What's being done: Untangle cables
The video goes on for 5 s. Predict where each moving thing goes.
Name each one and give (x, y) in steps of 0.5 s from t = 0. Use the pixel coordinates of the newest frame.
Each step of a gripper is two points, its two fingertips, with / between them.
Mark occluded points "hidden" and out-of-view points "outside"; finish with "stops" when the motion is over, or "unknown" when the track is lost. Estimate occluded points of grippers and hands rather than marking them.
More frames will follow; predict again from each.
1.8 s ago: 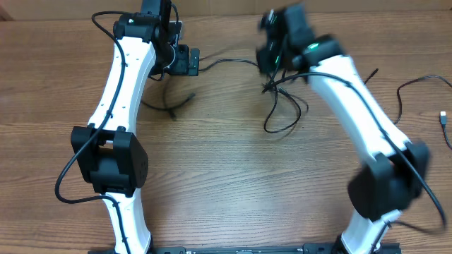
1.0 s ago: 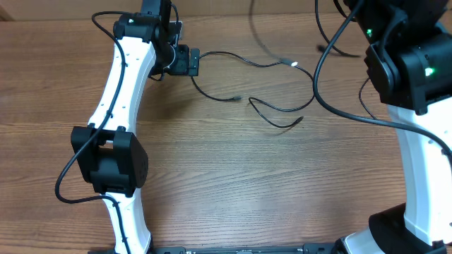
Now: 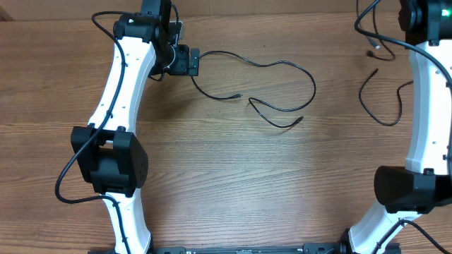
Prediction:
black cable with silver plug: (378, 28) (357, 25) (398, 39) (415, 59) (417, 64) stops
robot's right gripper: outside outside outside outside outside (347, 10)/(378, 18) (283, 72)/(318, 73) (273, 114)/(304, 113) (250, 118)/(277, 106) (248, 116)/(267, 99) (265, 115)/(265, 115)

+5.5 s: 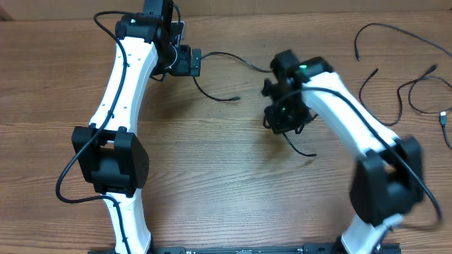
long thin black cable: (258, 97) (274, 107) (295, 120) (324, 129) (353, 137) (348, 154) (345, 158) stops
robot's right gripper: (276, 131)/(276, 131) (286, 107)/(286, 107) (353, 116)/(353, 116) (411, 141)/(411, 141) outside outside outside (406, 126)/(434, 146) (365, 128)/(390, 131) (357, 138)/(381, 134) (346, 134)/(365, 128)

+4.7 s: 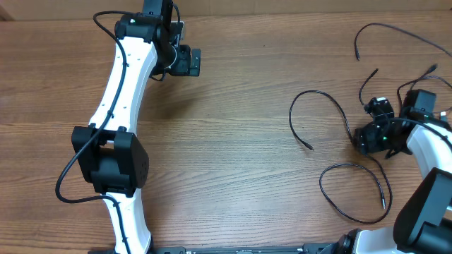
long thin black cable: (345, 158) (345, 158) (345, 157) (361, 151) (387, 149) (412, 169) (417, 186) (417, 200) stops
robot's right gripper: (353, 140)/(376, 135) (343, 134)/(361, 128) (345, 133)/(345, 133) (370, 126)/(370, 126) (437, 113)/(437, 113) outside outside outside (432, 115)/outside (316, 103)/(348, 100) (287, 113)/(317, 104)

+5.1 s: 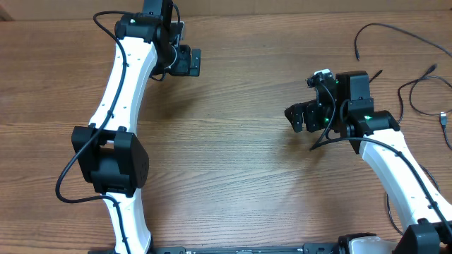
robot's left gripper: (165, 71)/(198, 71) (165, 71)/(198, 71) (165, 71)/(198, 71) (165, 71)/(198, 71) (165, 71)/(198, 71) (174, 71)/(207, 72) (206, 59)/(244, 70) (238, 68)/(277, 96) (249, 9)/(292, 41) (179, 28)/(223, 53) (115, 97)/(160, 105)

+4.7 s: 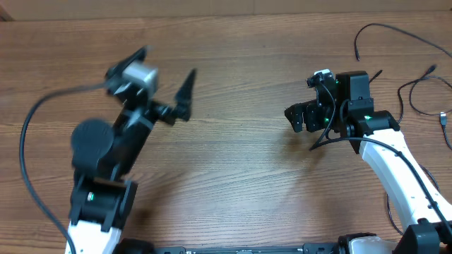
robot's left gripper: (143, 56)/(189, 72) (111, 118)/(154, 123) (114, 144)/(150, 140) (112, 153)/(147, 145) stops
robot's right gripper: (287, 113)/(317, 104) (287, 113)/(317, 104) (287, 113)/(317, 104) (287, 113)/(317, 104) (287, 113)/(317, 104) (287, 113)/(317, 104) (287, 113)/(317, 104) (290, 107)/(322, 97) (300, 95)/(337, 78) (316, 128)/(356, 116) (317, 144)/(355, 135)

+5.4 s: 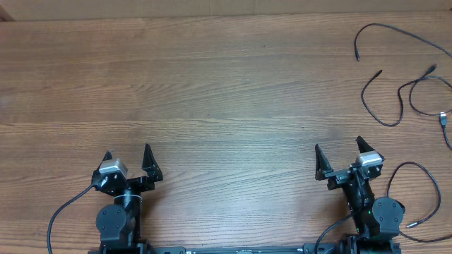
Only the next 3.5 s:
robot's right gripper: (318, 146)/(355, 138) (320, 145)/(358, 137) (322, 144)/(360, 138) (327, 142)/(363, 139) stops

